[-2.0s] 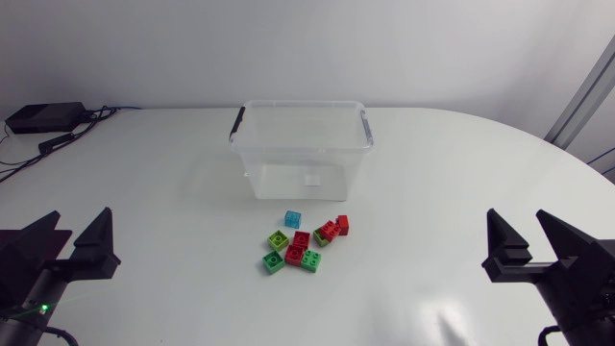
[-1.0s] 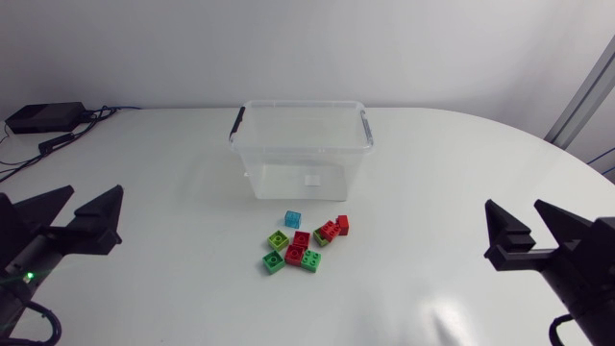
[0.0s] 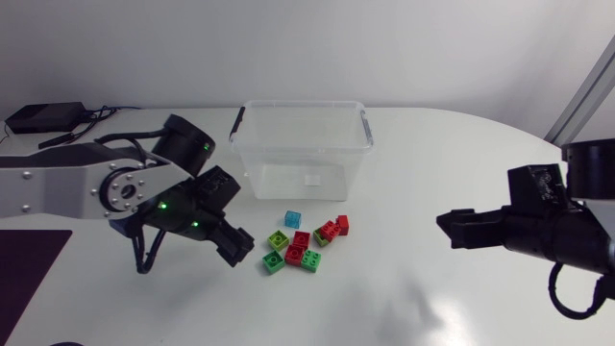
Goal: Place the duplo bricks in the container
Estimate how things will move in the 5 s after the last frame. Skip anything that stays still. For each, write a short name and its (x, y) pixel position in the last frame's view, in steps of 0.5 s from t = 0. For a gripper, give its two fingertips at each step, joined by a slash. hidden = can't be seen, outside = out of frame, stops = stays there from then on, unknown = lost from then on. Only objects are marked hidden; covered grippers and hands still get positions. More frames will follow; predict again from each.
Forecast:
green duplo brick: (274, 261) (274, 261) hidden (272, 250) (249, 173) (248, 128) (257, 119) (268, 126) (276, 154) (279, 165) (279, 165)
red duplo brick: (330, 230) (330, 230) (330, 230) (330, 230) (330, 230) hidden hidden (332, 192) (339, 144) (343, 127) (338, 129)
robot's left gripper: (224, 232)/(251, 257) (253, 254)/(274, 282) (267, 264)/(278, 281) (268, 255)/(275, 266) (246, 178)/(256, 188) (246, 127)/(257, 136) (250, 123)/(262, 130) (265, 123)/(281, 131) (256, 117)/(286, 134) (254, 165)/(283, 190) (250, 209)/(275, 238)
robot's right gripper: (434, 222)/(478, 220) (396, 234)/(432, 225) (375, 238)/(409, 227) (342, 243)/(370, 226) (324, 252)/(348, 231) (317, 243)/(339, 224) (323, 238)/(333, 229) (331, 210)/(341, 201) (343, 160)/(355, 153) (334, 133)/(346, 128) (331, 131)/(343, 127)

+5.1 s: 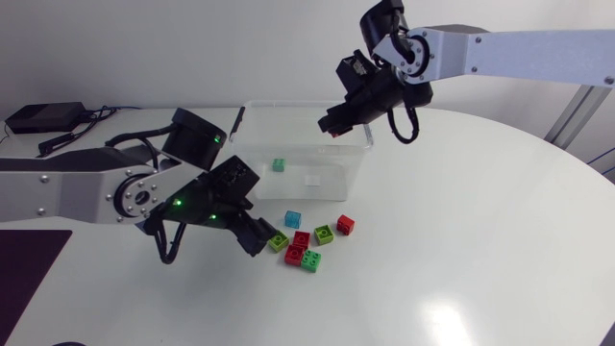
red duplo brick: (336, 130) (330, 175) stops
lime green duplo brick: (278, 240) (278, 240) (278, 240) (278, 238) (274, 222) (263, 188) (253, 143) (254, 118) (261, 142) (268, 166) (273, 181)
red duplo brick: (345, 225) (345, 225) (345, 225) (345, 225) (345, 225) (345, 225) (346, 225) (347, 209) (346, 172) (346, 136) (344, 129)
robot's left gripper: (250, 213)/(275, 242) (257, 227)/(280, 255) (261, 236)/(282, 262) (270, 237)/(284, 253) (274, 236)/(282, 246) (261, 188)/(271, 200) (253, 138)/(265, 148) (254, 119)/(266, 126) (266, 120)/(282, 129) (250, 118)/(282, 136) (250, 182)/(279, 207)
robot's right gripper: (330, 132)/(341, 127) (325, 135)/(354, 123) (346, 151)/(382, 133) (352, 226)/(384, 203) (340, 237)/(368, 215) (336, 243)/(361, 223) (339, 235)/(353, 224) (353, 229)/(360, 223) (365, 216)/(373, 209) (355, 132)/(364, 126) (339, 121)/(349, 116)

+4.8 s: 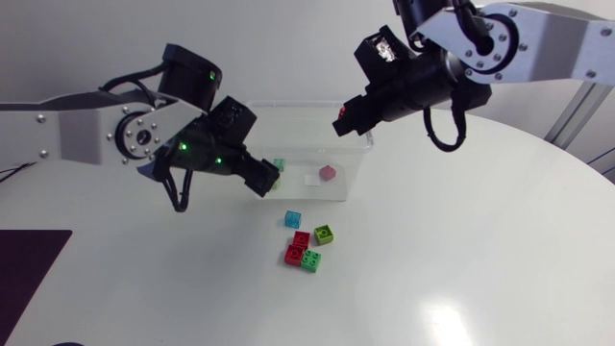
red duplo brick: (346, 113) (342, 152) (339, 173) (337, 181) stops
robot's left gripper: (249, 161)/(279, 183) (256, 201)/(283, 227) (267, 223)/(291, 252) (278, 239)/(300, 267) (275, 236)/(298, 263) (274, 230)/(299, 257) (278, 236)/(301, 265) (276, 235)/(299, 263) (257, 235)/(281, 261) (261, 235)/(285, 262) (266, 247)/(280, 263)
robot's right gripper: (344, 124)/(353, 119) (336, 126)/(345, 122) (331, 128)/(360, 115) (363, 154)/(401, 134) (377, 202)/(413, 179) (378, 203)/(415, 179) (381, 208)/(417, 184) (382, 210)/(417, 185) (383, 215)/(419, 190) (385, 217)/(421, 192) (381, 235)/(415, 208)

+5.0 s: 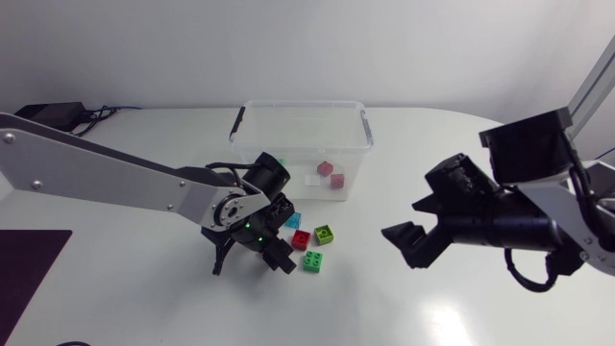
green duplo brick: (312, 261) (312, 261) (312, 261) (312, 261) (312, 261) (312, 261) (315, 256) (319, 247) (337, 211) (355, 165) (347, 130)
robot's left gripper: (266, 247)/(280, 263) (262, 233)/(272, 242) (246, 172)/(258, 180) (258, 117)/(271, 123) (268, 130)/(280, 136) (264, 127)/(286, 138) (253, 123)/(284, 138) (229, 116)/(264, 133) (230, 158)/(264, 183) (247, 183)/(278, 212) (267, 218)/(293, 249)
robot's right gripper: (381, 235)/(415, 208) (337, 269)/(361, 236) (317, 290)/(334, 254) (307, 290)/(323, 255) (305, 285)/(320, 251) (312, 286)/(323, 253) (315, 276)/(321, 258) (321, 263)/(326, 250) (347, 221)/(355, 208) (355, 182)/(365, 172) (345, 142)/(356, 134)

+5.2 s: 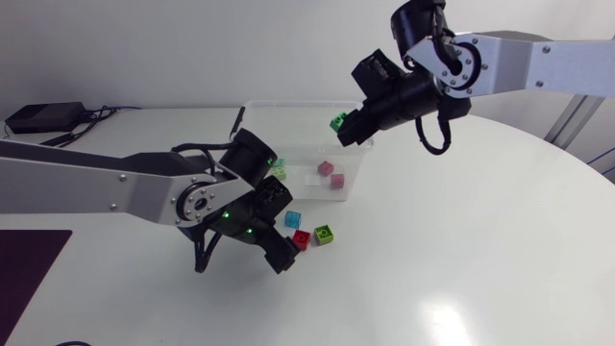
green duplo brick: (340, 123) (331, 174) (321, 187) (321, 187) (321, 187) (321, 187) (321, 187) hidden hidden hidden hidden
red duplo brick: (301, 240) (301, 240) (301, 240) (301, 240) (301, 241) (301, 242) hidden hidden hidden (270, 111) (278, 155)
robot's left gripper: (267, 233)/(293, 263) (277, 232)/(303, 258) (283, 228)/(309, 252) (284, 228)/(310, 250) (287, 235)/(312, 254) (293, 243)/(307, 254) (288, 242)/(298, 250) (263, 178)/(276, 185) (254, 128)/(267, 133) (260, 112)/(272, 117) (255, 123)/(280, 133)
robot's right gripper: (341, 135)/(351, 128) (333, 136)/(358, 120) (359, 160)/(392, 137) (375, 209)/(407, 181) (379, 222)/(411, 193) (384, 236)/(416, 206) (365, 248)/(396, 219) (329, 254)/(360, 228) (311, 248)/(341, 226) (311, 243)/(339, 224) (321, 243)/(337, 233)

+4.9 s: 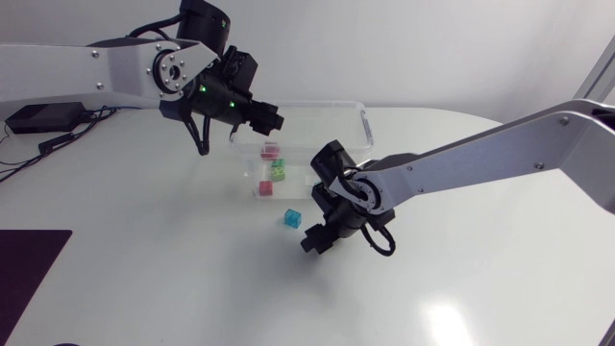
green duplo brick: hidden (321, 187) (321, 187) (321, 187) (321, 187) (321, 187) (321, 187) (310, 187) (301, 186) stops
red duplo brick: (270, 151) (312, 173) (320, 177) stops
lime green duplo brick: hidden hidden (360, 167) hidden hidden hidden hidden (339, 183) (330, 183) stops
translucent blue duplo brick: (293, 219) (293, 219) (293, 219) (293, 219) (293, 219) (293, 219) (293, 219) (293, 219) (297, 222) (285, 192) (275, 154)
robot's left gripper: (257, 124)/(278, 132) (247, 118)/(280, 130) (242, 144)/(278, 161) (265, 181)/(297, 205) (283, 209)/(311, 233) (278, 214)/(305, 237) (277, 215)/(303, 237) (277, 213)/(302, 232) (291, 224)/(301, 233) (277, 202)/(288, 211) (265, 132)/(278, 139)
robot's right gripper: (319, 244)/(339, 232) (332, 233)/(343, 227) (359, 187)/(372, 182) (359, 136)/(373, 133) (352, 122)/(366, 119) (346, 121)/(360, 118) (343, 121)/(356, 119) (336, 125)/(359, 121) (339, 128)/(375, 120) (355, 148)/(393, 137) (363, 208)/(400, 190)

